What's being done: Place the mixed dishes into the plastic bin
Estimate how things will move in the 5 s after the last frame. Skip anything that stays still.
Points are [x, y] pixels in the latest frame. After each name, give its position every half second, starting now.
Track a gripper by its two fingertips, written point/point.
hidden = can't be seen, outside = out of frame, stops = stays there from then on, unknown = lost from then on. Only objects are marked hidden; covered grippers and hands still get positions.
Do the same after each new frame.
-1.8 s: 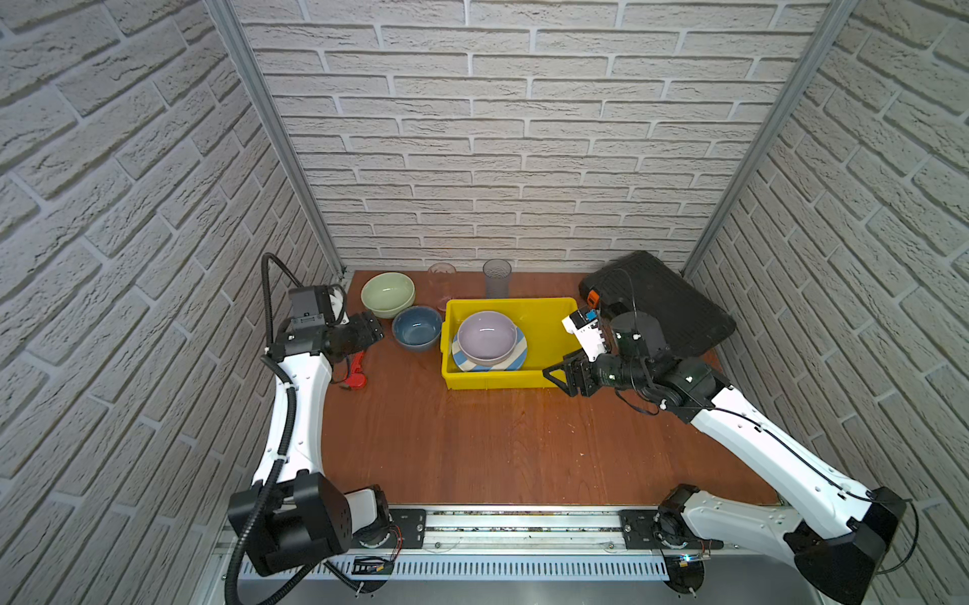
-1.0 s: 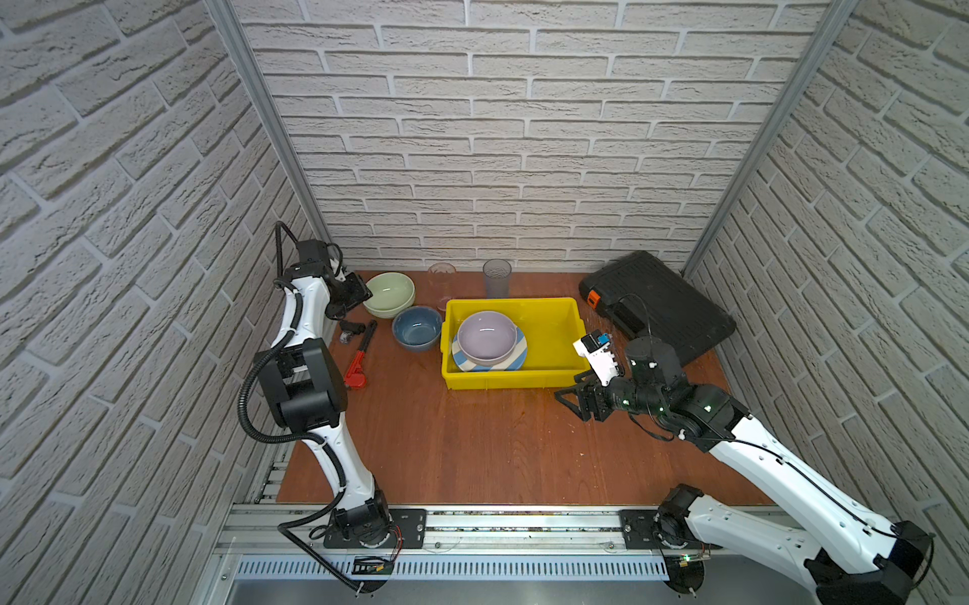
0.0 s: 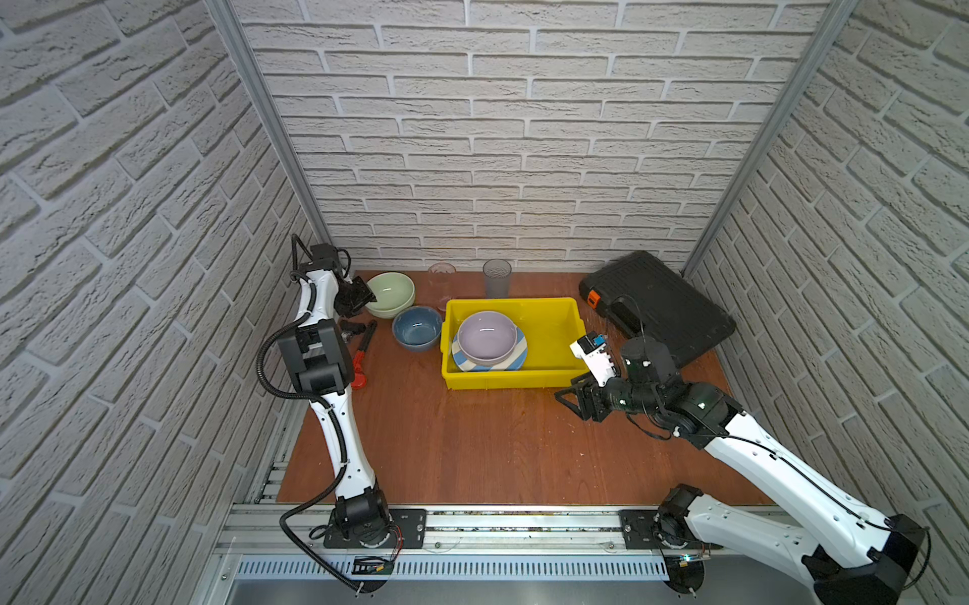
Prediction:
light green bowl: [388, 295] [388, 295] [388, 295] [388, 295] [390, 295] [390, 290] [389, 284] [383, 272] [386, 278] [419, 292] [458, 302]
left gripper: [375, 298]/[366, 296] [375, 299]/[366, 302] [374, 298]/[368, 304] [373, 298]/[368, 302] [374, 298]/[369, 302] [373, 294]/[369, 298] [372, 289]/[369, 293] [365, 280]/[362, 286] [364, 290]/[361, 296] [394, 303]/[391, 309] [433, 304]/[430, 310]

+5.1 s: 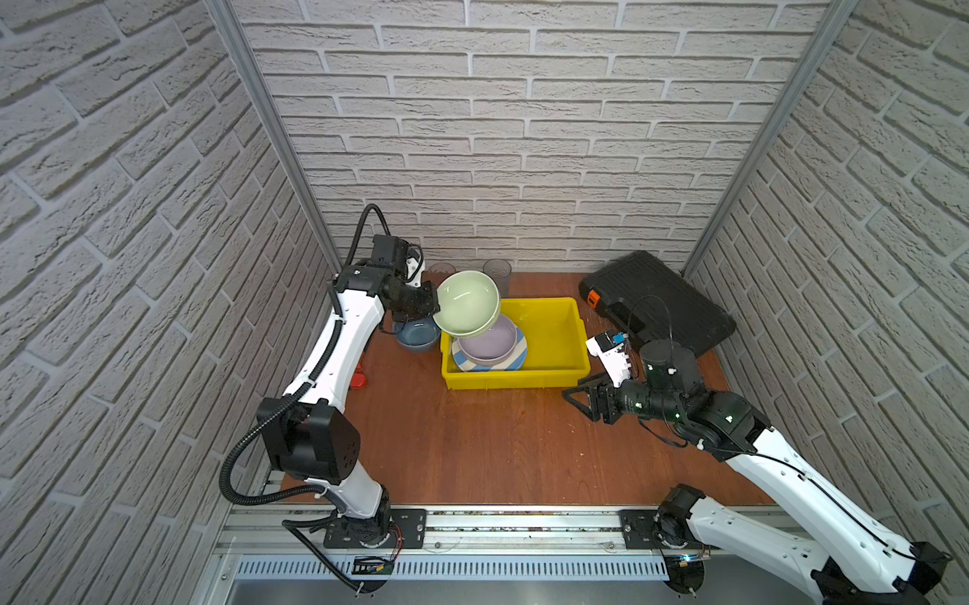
light green bowl: [466, 304] [486, 313] [494, 319] [494, 323] [492, 326] stops
left gripper: [441, 304]/[438, 310] [462, 304]/[459, 310] [474, 307]/[469, 313] [475, 310]/[469, 316] [475, 311]/[469, 317] [474, 318]/[468, 322] [475, 318]/[463, 324] [474, 313]/[460, 321] [451, 312]/[441, 321] [412, 316]/[403, 327] [404, 321]/[394, 331]
right gripper: [562, 393]/[583, 413] [560, 393]/[581, 413] [557, 395]/[578, 414] [556, 396]/[577, 414] [554, 397]/[576, 416] [554, 398]/[575, 416] [551, 398]/[572, 416] [550, 398]/[571, 416] [548, 399]/[569, 417] stops

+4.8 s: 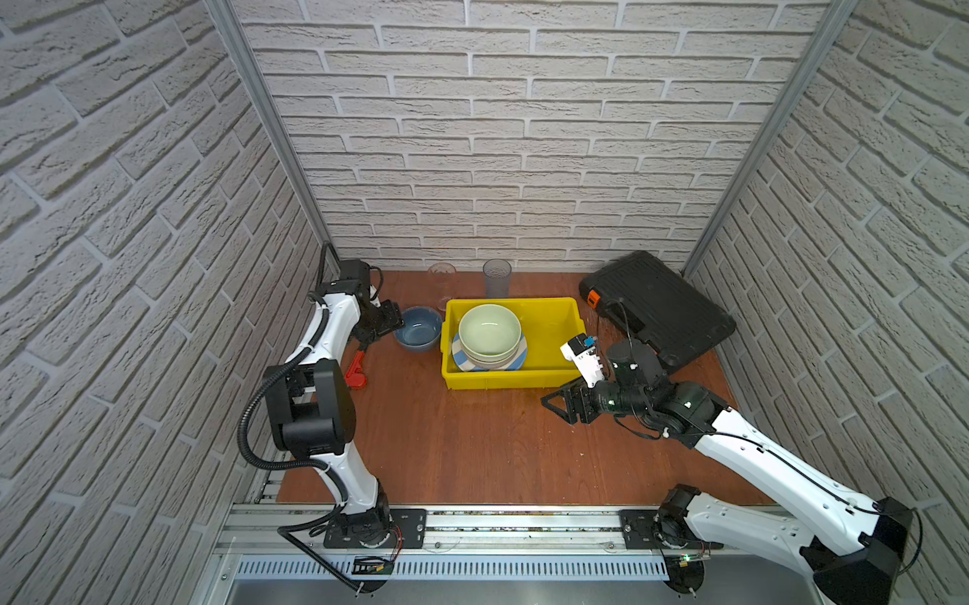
dark blue bowl: [418, 328] [418, 328] [418, 328] [418, 330] [414, 330] [407, 329] [405, 317] [417, 301] [448, 299] [477, 310] [489, 316]
left gripper: [403, 319]/[394, 330] [406, 325]/[396, 334] [405, 328]/[397, 336] [403, 329]/[398, 335] [398, 328]/[394, 333] [391, 325]/[386, 331] [386, 315]/[382, 321] [395, 302]/[390, 308] [424, 297]/[420, 304] [456, 303]/[450, 309] [471, 306]/[465, 311]

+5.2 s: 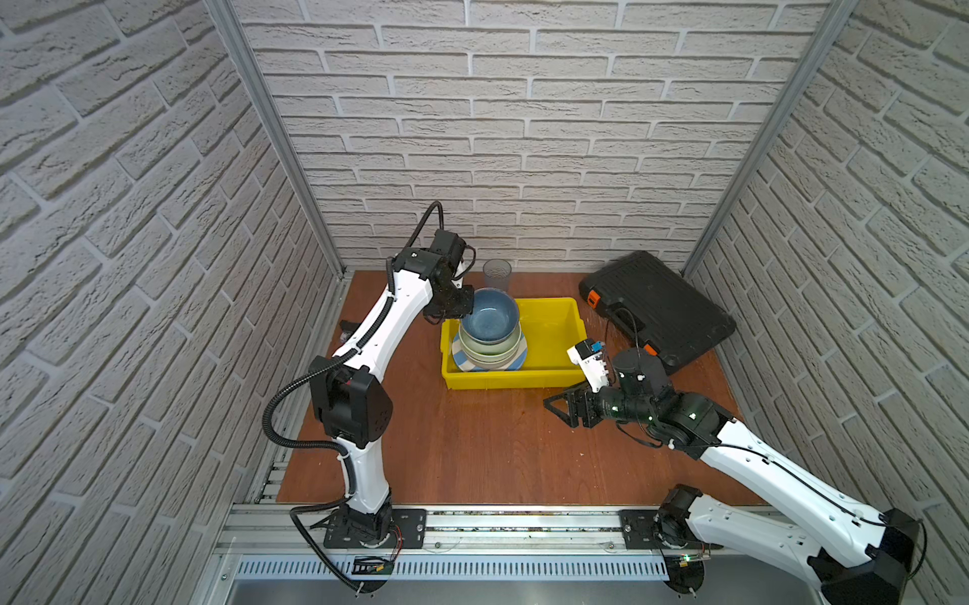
left gripper: [474, 306]/[468, 310] [477, 309]/[471, 313] [477, 314]/[471, 318] [478, 315]/[470, 320] [478, 316]/[467, 321] [469, 309]/[459, 311] [452, 297]/[445, 290] [430, 286]/[425, 272] [433, 284]/[430, 272] stops

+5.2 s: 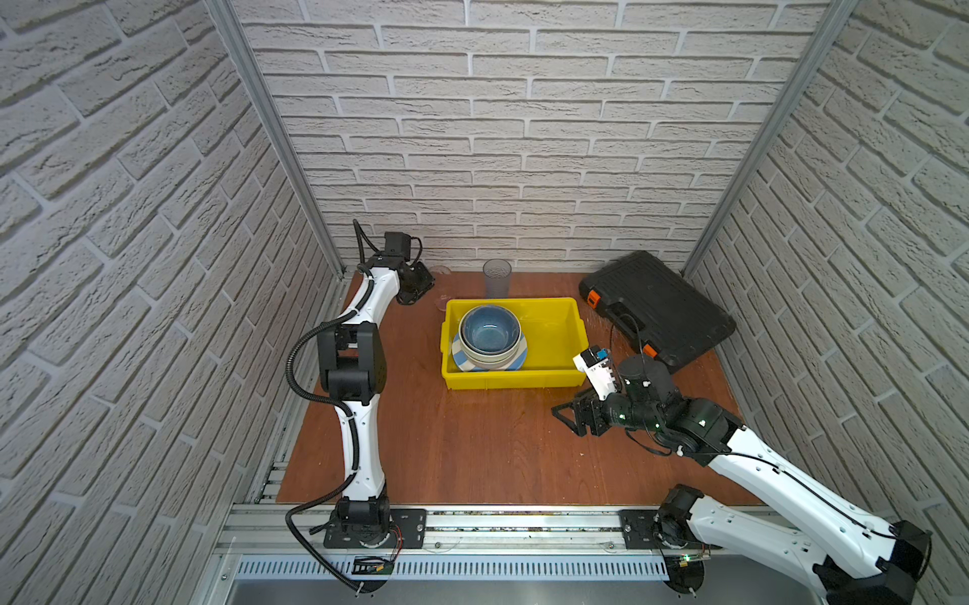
translucent pink cup: [442, 287] [434, 292] [431, 288] [428, 283] [451, 305] [492, 343] [521, 355] [532, 360] [539, 362] stops
left gripper: [431, 286]/[433, 277] [425, 296]/[427, 289] [422, 295]/[423, 285] [419, 294]/[418, 281] [445, 313]/[447, 301] [489, 345]/[498, 336] [516, 360]/[524, 348] [526, 367]/[534, 355] [533, 372]/[540, 359] stops
right gripper: [551, 408]/[572, 428] [551, 408]/[572, 428] [549, 395]/[570, 416] [546, 382]/[568, 404] [542, 369]/[565, 393] [536, 357]/[560, 383] [536, 352]/[559, 380] [538, 349]/[557, 377] [544, 349]/[560, 375] stops

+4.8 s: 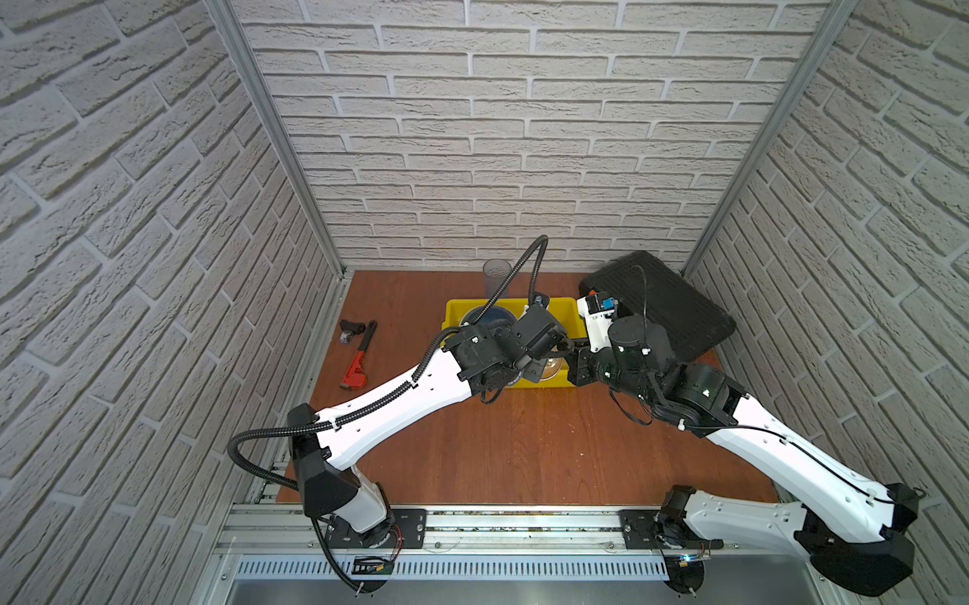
translucent pink cup: [544, 363] [544, 365] [548, 365] [552, 362] [559, 350] [564, 325] [562, 311] stops
left gripper: [535, 374]/[542, 360] [535, 375]/[542, 361] [538, 378]/[547, 363] [534, 383]/[544, 361] [503, 396]/[514, 366] [464, 414]/[477, 378] [453, 425]/[465, 388] [448, 428]/[460, 388] [444, 431]/[455, 390] [442, 420]/[449, 383] [431, 393]/[437, 362]
right gripper: [551, 349]/[568, 375] [551, 352]/[566, 375] [554, 358]/[562, 374] [562, 359]/[568, 370] [570, 347]/[575, 355] [570, 319]/[575, 326] [564, 303]/[570, 308] [567, 302]/[573, 306] [567, 300]/[576, 306] [574, 293]/[586, 299] [583, 319]/[594, 329]

